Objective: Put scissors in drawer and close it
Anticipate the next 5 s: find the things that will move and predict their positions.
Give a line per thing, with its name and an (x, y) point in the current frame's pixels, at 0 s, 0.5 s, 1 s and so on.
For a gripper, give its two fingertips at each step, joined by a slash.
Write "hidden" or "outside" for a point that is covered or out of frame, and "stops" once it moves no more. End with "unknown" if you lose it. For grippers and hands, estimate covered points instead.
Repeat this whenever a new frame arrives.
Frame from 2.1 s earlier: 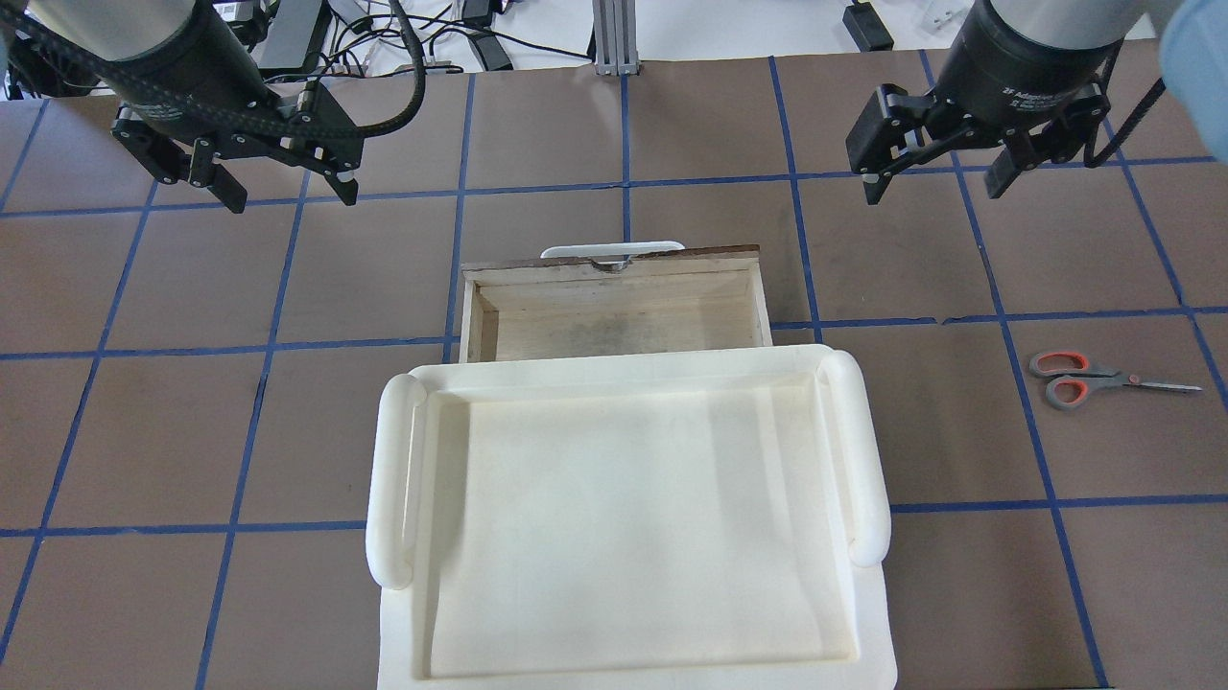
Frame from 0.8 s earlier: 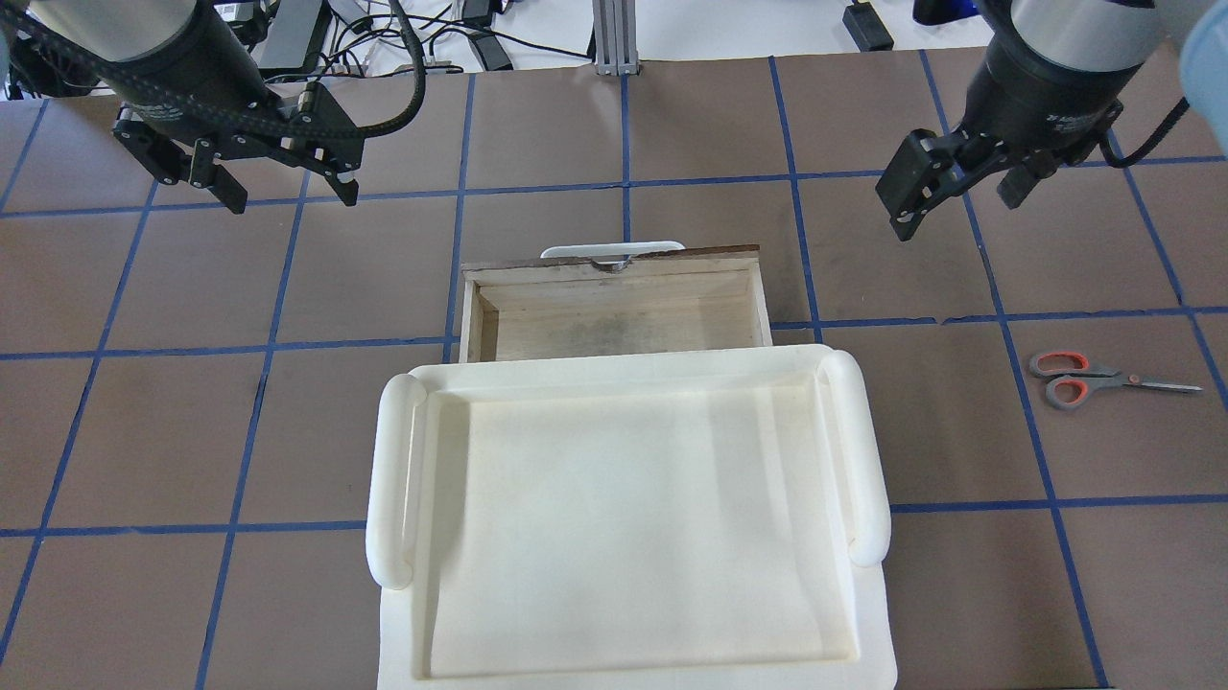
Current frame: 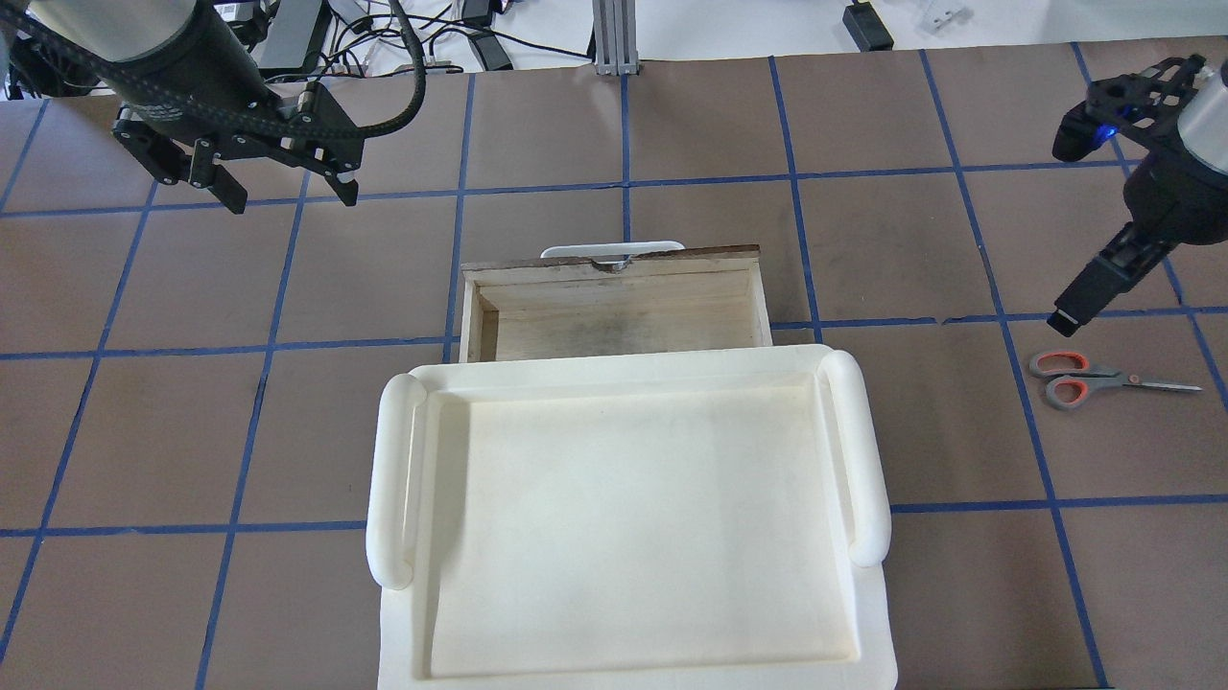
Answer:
robot's right gripper: (1057, 325)/(1115, 276) (1117, 370)/(1151, 311) (1127, 391)/(1146, 330) (1129, 417)/(1128, 351) (1126, 418)/(1111, 351) (1125, 416)/(1107, 352) (1124, 419)/(1105, 357) (1122, 419)/(1104, 361) (1121, 413)/(1107, 368) (1119, 404)/(1111, 377) (1128, 393)/(1121, 371)

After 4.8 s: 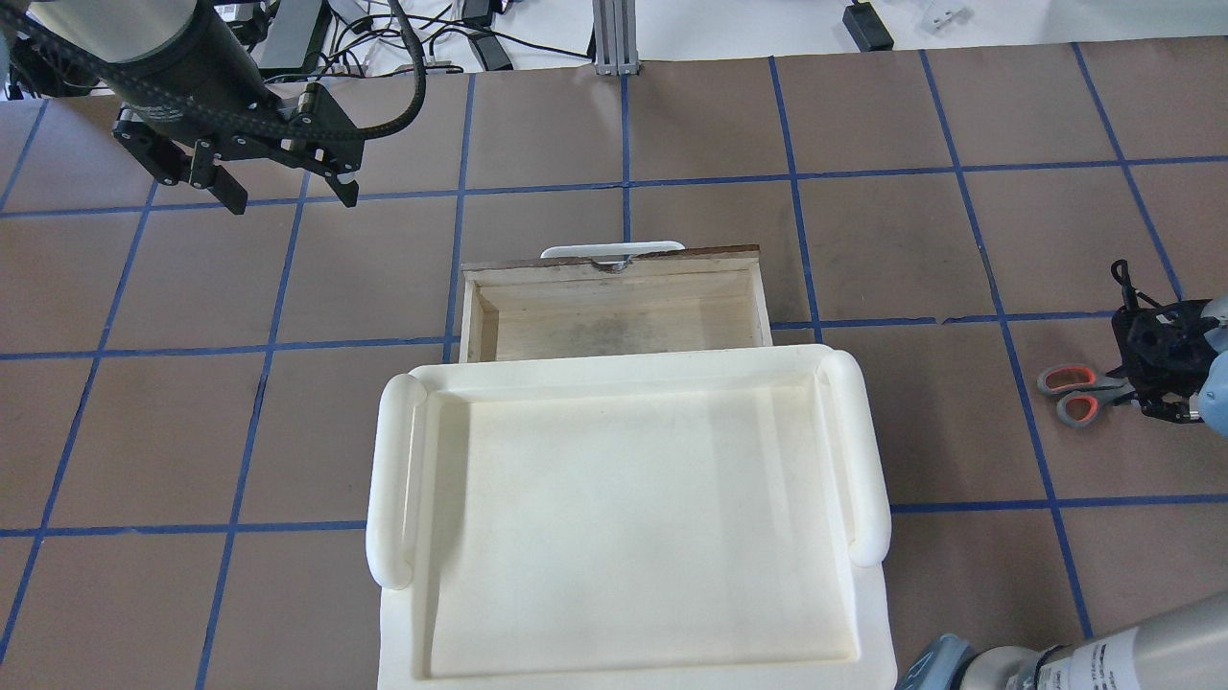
orange and grey scissors: (1117, 393) (1133, 377) (1147, 348) (1137, 295) (1082, 245) (976, 221) (837, 231) (731, 260) (658, 294) (631, 316) (622, 331)
robot's right gripper: (1123, 399)/(1116, 376) (1136, 384)/(1130, 362) (1158, 360)/(1151, 336) (1155, 301)/(1146, 277) (1096, 252)/(1085, 229) (982, 231)/(974, 208) (838, 243)/(834, 219) (734, 265)/(730, 240) (665, 308)/(661, 283) (638, 327)/(636, 303) (629, 343)/(627, 320)

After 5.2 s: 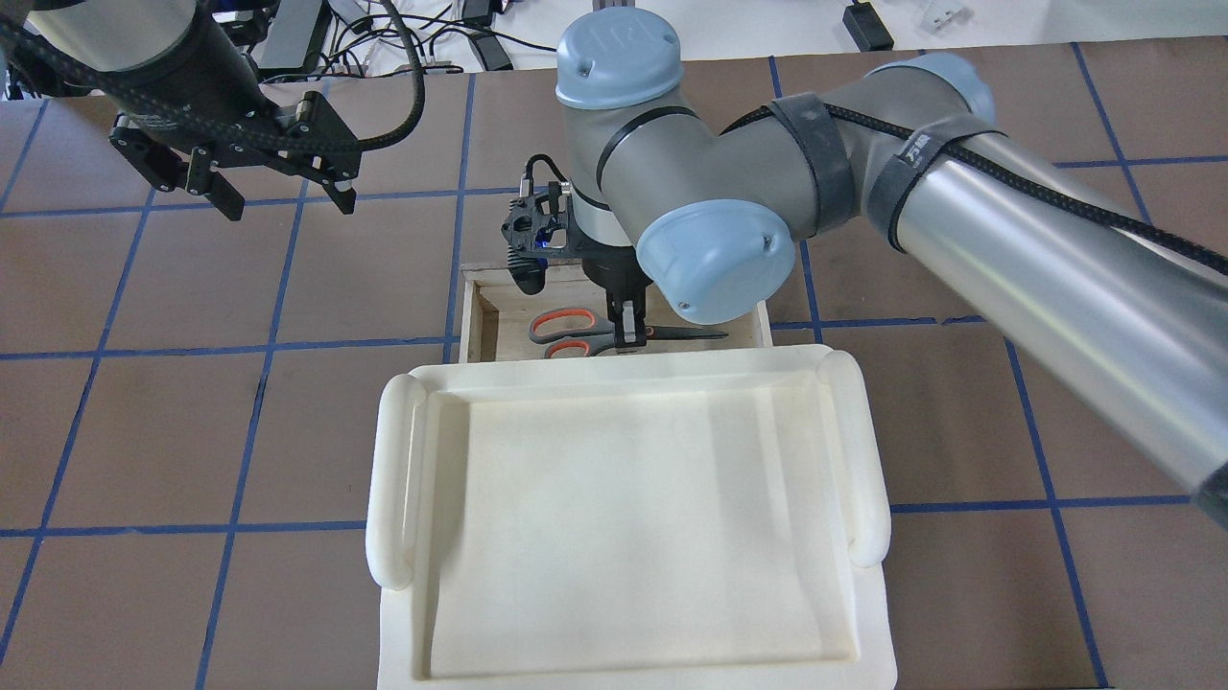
orange and grey scissors: (620, 337) (618, 346) (618, 361) stops
robot's left gripper: (245, 213)/(349, 205) (240, 208)/(343, 199) (233, 202)/(337, 194) (231, 204)/(334, 195) (230, 208)/(333, 205) (228, 197)/(330, 196) (236, 194)/(337, 190) (273, 185)/(369, 177) (343, 139)/(433, 132) (417, 123)/(498, 120) (496, 164)/(569, 165)
robot's right gripper: (628, 350)/(627, 326) (627, 356)/(625, 333) (627, 363)/(624, 329) (627, 375)/(621, 306) (631, 347)/(627, 274) (723, 283)/(732, 202) (830, 241)/(869, 159) (828, 227)/(914, 173) (818, 206)/(923, 177) (812, 174)/(923, 167) (811, 183)/(920, 180)

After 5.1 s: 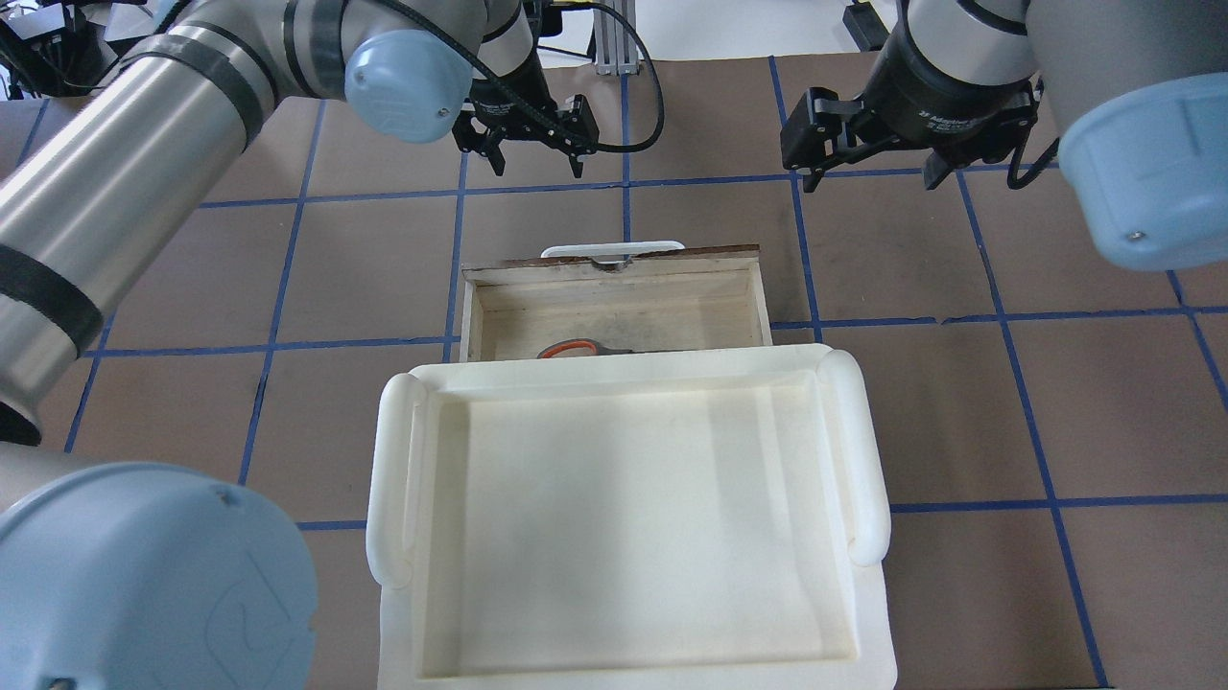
wooden drawer with white handle: (616, 318) (616, 318) (616, 318) (616, 318) (616, 318) (614, 320) (610, 324) (614, 329) (616, 340) (612, 354) (611, 372)
robot's left gripper: (504, 170)/(576, 171) (531, 211)/(599, 212) (531, 230)/(600, 231) (534, 239)/(602, 239) (531, 243)/(600, 244) (524, 250)/(594, 250) (519, 253)/(590, 253) (522, 253)/(594, 252) (522, 263)/(594, 262) (518, 272)/(592, 272) (509, 295)/(585, 295)
robot's right gripper: (810, 183)/(920, 181) (822, 176)/(931, 174) (862, 165)/(971, 165) (866, 176)/(978, 178) (852, 184)/(962, 187) stops

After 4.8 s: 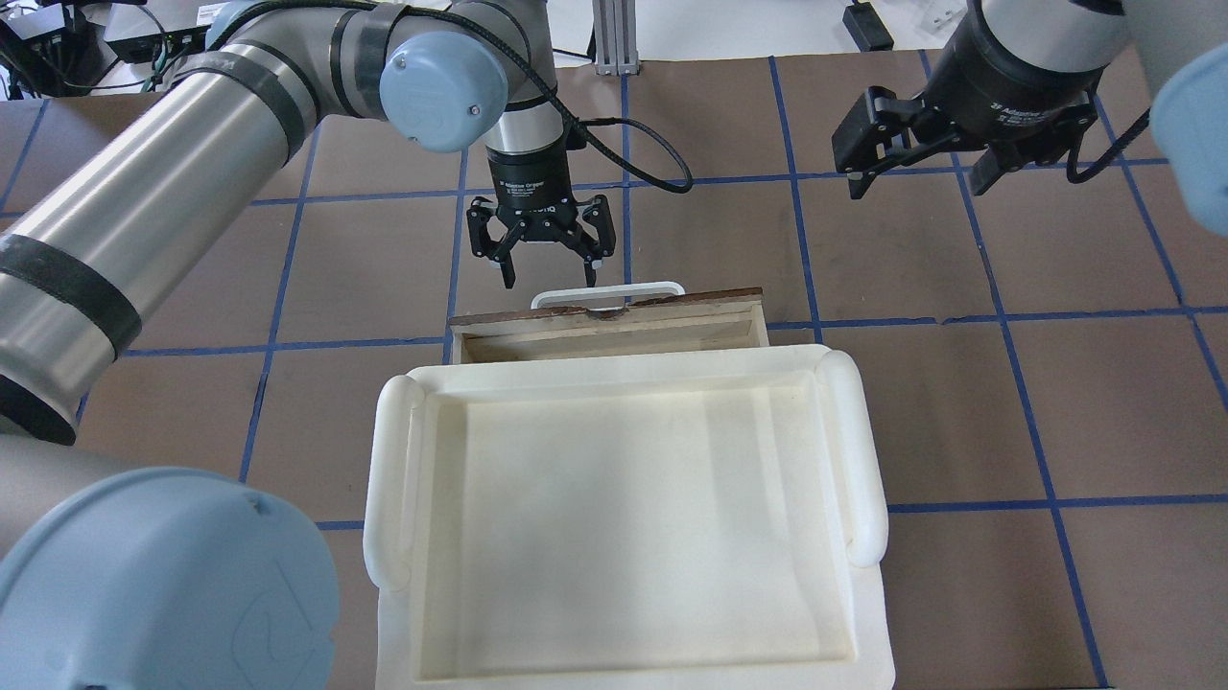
wooden drawer with white handle: (610, 362) (613, 386) (616, 407) (617, 411) (617, 415) (616, 416) hidden hidden hidden hidden hidden
robot's left gripper: (513, 284)/(588, 284) (506, 306)/(582, 307) (499, 327)/(577, 328) (493, 342)/(572, 342) (485, 361)/(567, 361) (483, 369)/(565, 369) (477, 383)/(560, 382) (474, 393)/(558, 393) stops

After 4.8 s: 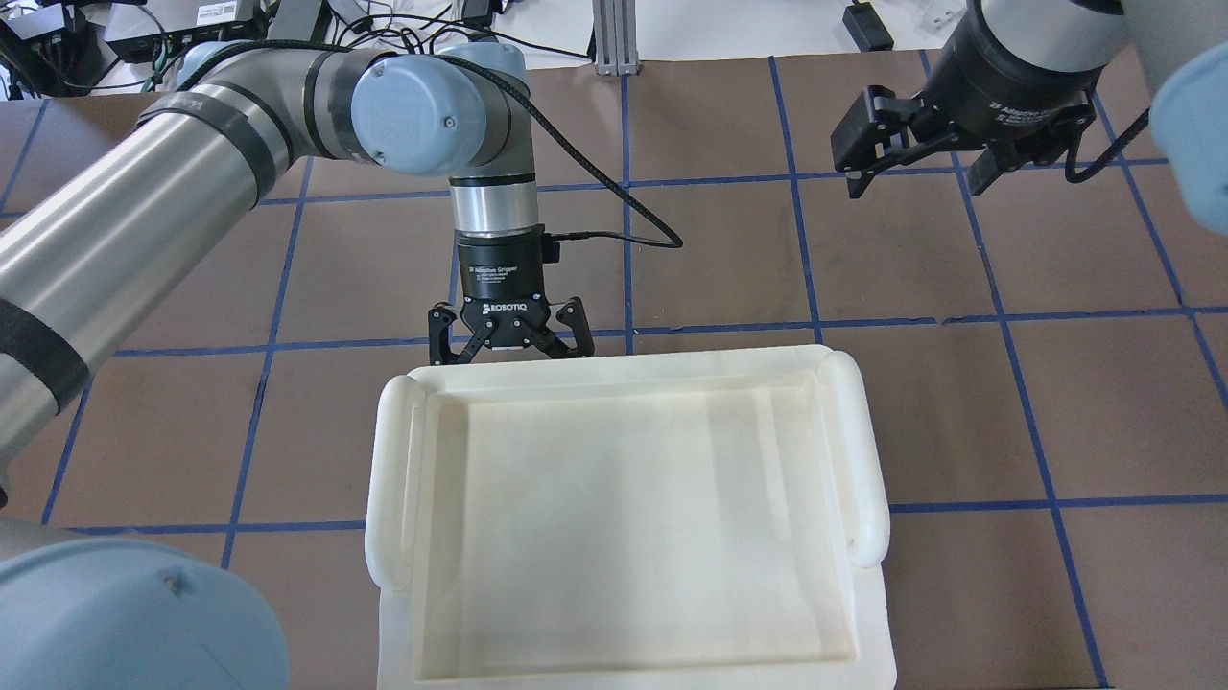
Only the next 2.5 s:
robot's left gripper: (473, 407)/(559, 404) (480, 378)/(562, 376) (421, 301)/(506, 295) (359, 256)/(454, 248) (332, 229)/(428, 219) (267, 195)/(368, 182)

